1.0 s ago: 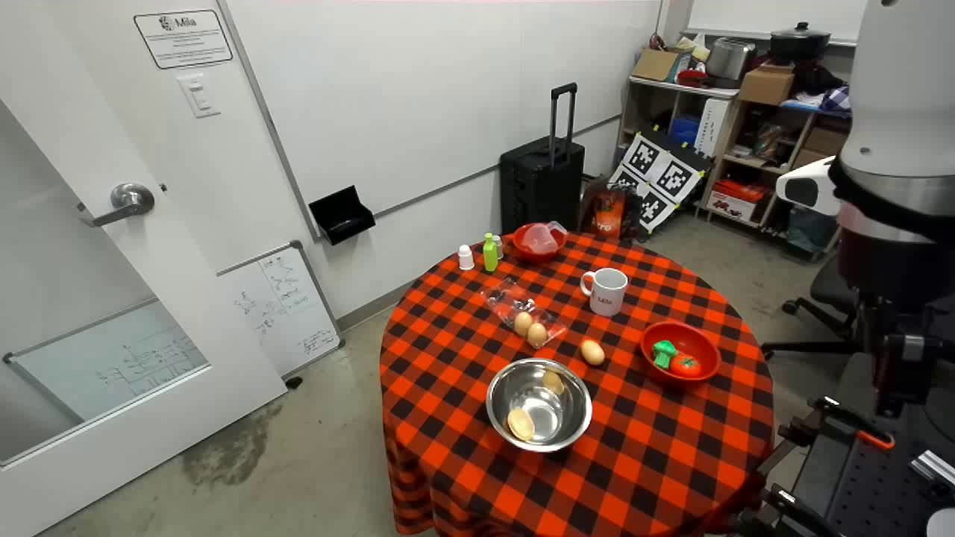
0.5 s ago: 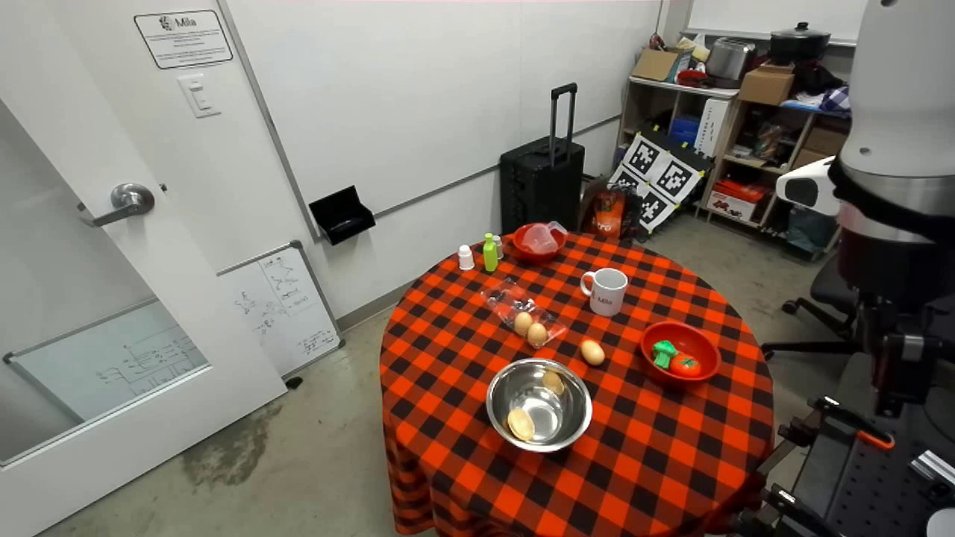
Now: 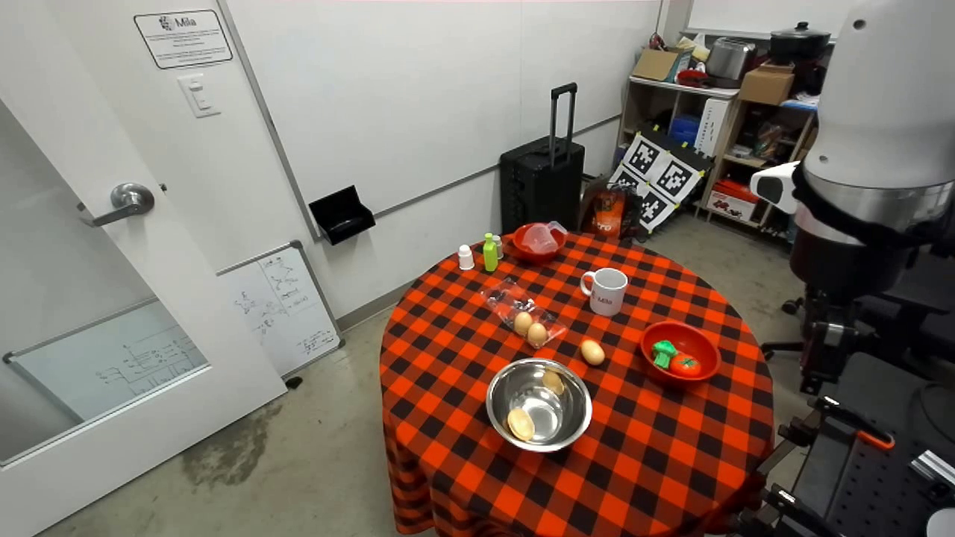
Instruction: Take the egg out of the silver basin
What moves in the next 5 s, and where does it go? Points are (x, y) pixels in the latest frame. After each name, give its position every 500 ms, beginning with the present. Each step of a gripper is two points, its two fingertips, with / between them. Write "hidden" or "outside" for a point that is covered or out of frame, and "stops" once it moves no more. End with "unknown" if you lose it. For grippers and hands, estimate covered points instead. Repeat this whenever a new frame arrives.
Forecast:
gripper: (807, 328)/(802, 383) (730, 324)/(712, 369) (663, 339)/(637, 375) (614, 357)/(586, 389) (581, 372)/(552, 401) (561, 381)/(529, 406) (544, 389)/(513, 412) (537, 396)/(506, 418) (537, 401)/(506, 423) (541, 406)/(510, 428) (535, 414)/(514, 429)

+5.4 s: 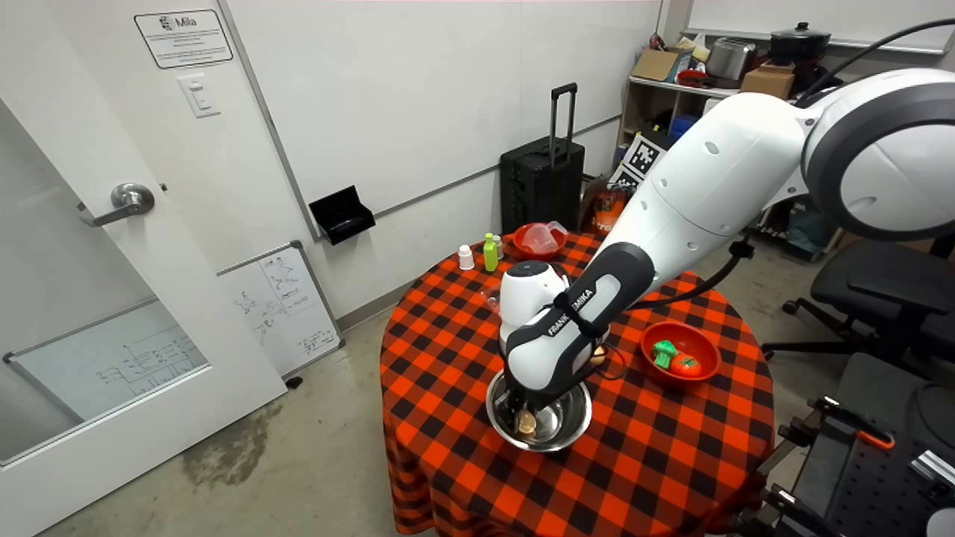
brown egg: (524, 422) (523, 412) (535, 375) (572, 358) (598, 365) (624, 372) (632, 376) (616, 377) (609, 377) stops
gripper: (530, 416)/(515, 427) (527, 407)/(511, 419) (538, 365)/(521, 378) (578, 351)/(560, 363) (622, 360)/(603, 371) (648, 370)/(629, 380) (644, 373)/(626, 382) (623, 373)/(605, 382) (623, 373)/(596, 386) (625, 368)/(591, 385) (618, 349)/(584, 368)

